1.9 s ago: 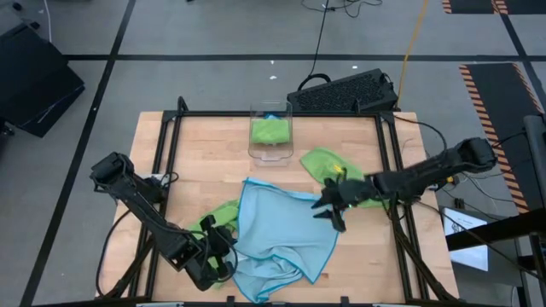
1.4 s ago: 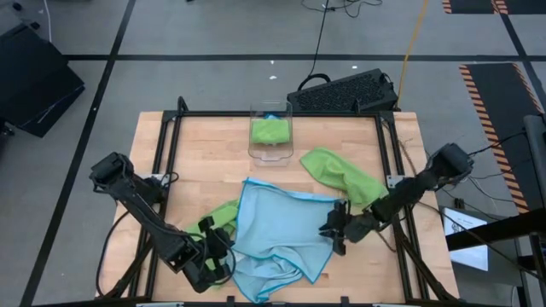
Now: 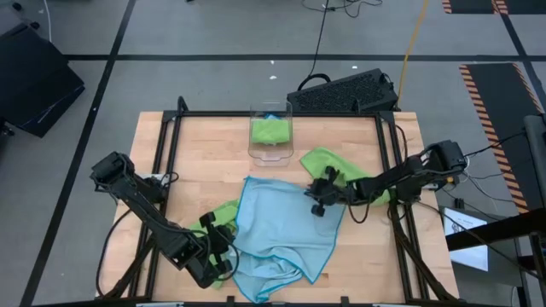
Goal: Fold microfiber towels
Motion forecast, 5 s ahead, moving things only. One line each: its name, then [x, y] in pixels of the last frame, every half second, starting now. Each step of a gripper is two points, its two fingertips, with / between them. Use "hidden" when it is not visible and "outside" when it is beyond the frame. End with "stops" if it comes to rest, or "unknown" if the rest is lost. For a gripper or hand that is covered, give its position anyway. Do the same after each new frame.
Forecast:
robot's right gripper: [306, 188]/[307, 185] [290, 186]/[291, 183] [252, 181]/[251, 178] [248, 174]/[246, 170] [246, 174]/[242, 165] [250, 176]/[245, 168] [251, 171]/[247, 165] [250, 171]/[245, 163] [250, 174]/[247, 169] [248, 173]/[248, 173] [276, 180]/[276, 180]

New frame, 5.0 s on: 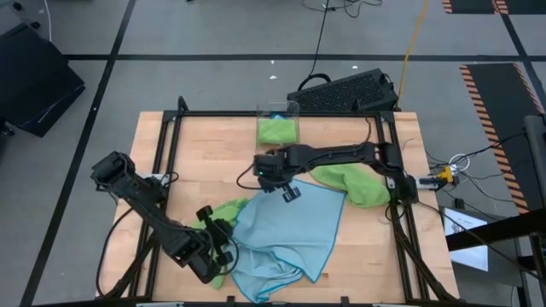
robot's left gripper: [233, 227]/[233, 227] [251, 245]/[251, 246] [252, 242]/[252, 243] [252, 242]/[252, 243] [252, 242]/[252, 243] [252, 243]/[252, 243] [249, 235]/[249, 235] [249, 198]/[249, 198] [249, 200]/[249, 200] stops
robot's right gripper: [276, 180]/[276, 180] [297, 194]/[297, 194] [307, 194]/[304, 187] [307, 197]/[304, 188] [308, 197]/[306, 189] [307, 196]/[306, 192] [309, 192]/[309, 191] [310, 189]/[310, 188] [311, 189]/[311, 186] [314, 191]/[313, 184] [316, 187]/[316, 187]

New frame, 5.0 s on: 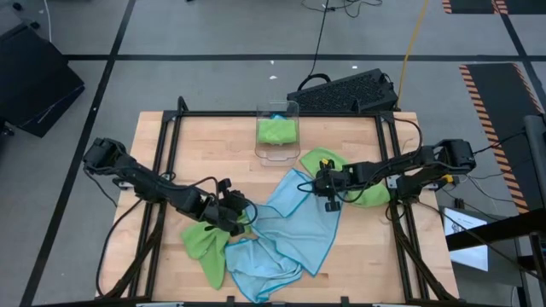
light blue microfiber towel: [298, 219] [298, 219] [298, 219] [298, 219] [298, 219] [298, 219] [298, 219] [297, 218] [295, 214] [291, 208] [283, 200]
robot's left gripper: [248, 204]/[249, 204] [248, 203]/[249, 204] [250, 205]/[250, 205] [250, 205]/[250, 206] [248, 206]/[248, 206] [248, 206]/[248, 206] [248, 206]/[248, 206] [248, 206]/[248, 206] [248, 202]/[248, 203] [240, 167]/[240, 167] [239, 151]/[240, 151]
robot's right gripper: [316, 187]/[316, 187] [317, 183]/[317, 183] [317, 188]/[316, 183] [313, 186]/[312, 181] [320, 186]/[319, 181] [321, 188]/[319, 183] [315, 188]/[313, 183] [311, 188]/[310, 183] [310, 179]/[309, 179] [311, 185]/[311, 184] [314, 164]/[314, 164]

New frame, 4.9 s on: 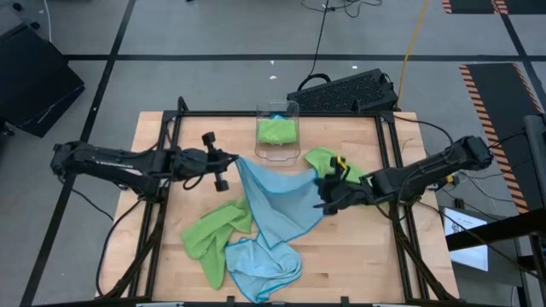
light blue microfiber towel: [282, 200] [286, 200] [287, 202] [288, 203] [289, 204] [290, 206] [290, 206] [290, 207] [289, 208] [289, 211] [292, 213]
robot's left gripper: [239, 156]/[239, 156] [243, 178]/[243, 179] [238, 197]/[238, 197] [251, 200]/[251, 201] [251, 211]/[251, 211] [260, 229]/[260, 229] [262, 231]/[262, 232] [263, 231]/[263, 232] [263, 229]/[263, 232] [265, 220]/[265, 223] [270, 216]/[271, 218]
robot's right gripper: [313, 179]/[313, 179] [314, 162]/[314, 162] [314, 160]/[314, 160] [329, 147]/[329, 147] [327, 161]/[327, 160] [328, 173]/[328, 173] [330, 176]/[330, 176] [331, 185]/[331, 183] [329, 192]/[330, 186] [315, 209]/[315, 208] [309, 222]/[309, 222]

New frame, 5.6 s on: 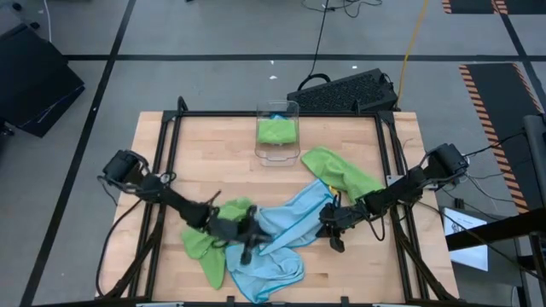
light blue microfiber towel: [295, 217] [295, 217] [295, 218] [298, 221] [301, 223] stops
crumpled blue microfiber towel: [264, 268] [251, 256] [239, 244] [230, 236] [225, 232] stops
green microfiber towel: [216, 237] [210, 227] [204, 216] [199, 207] [196, 200] stops
robot's left gripper: [274, 239]/[274, 242] [259, 269]/[259, 272] [234, 247]/[235, 250] [218, 203]/[220, 205] [251, 215]/[252, 218] [268, 254]/[268, 264] [269, 245]/[270, 254] [275, 242]/[275, 243] [273, 209]/[273, 209] [263, 190]/[263, 191] [259, 188]/[260, 188]
robot's right gripper: [317, 235]/[317, 235] [317, 234]/[317, 234] [319, 234]/[319, 234] [324, 240]/[324, 240] [325, 238]/[325, 238] [317, 238]/[317, 238] [313, 243]/[313, 243] [315, 245]/[315, 245] [303, 251]/[303, 251] [302, 255]/[302, 255] [306, 257]/[306, 257]

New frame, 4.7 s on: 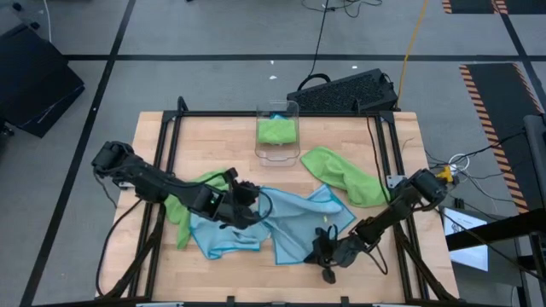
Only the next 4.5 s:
robot's left gripper: [260, 186]/[260, 186] [262, 202]/[263, 202] [262, 216]/[262, 216] [264, 218]/[264, 219] [264, 218]/[264, 219] [264, 218]/[264, 219] [264, 218]/[264, 219] [264, 213]/[264, 214] stops
robot's right gripper: [303, 262]/[303, 262] [313, 229]/[313, 229] [332, 209]/[333, 202] [331, 203]/[331, 195] [328, 202]/[328, 198] [331, 204]/[331, 200] [332, 206]/[332, 206] [332, 199]/[332, 199] [332, 206]/[331, 200] [331, 205]/[331, 201]

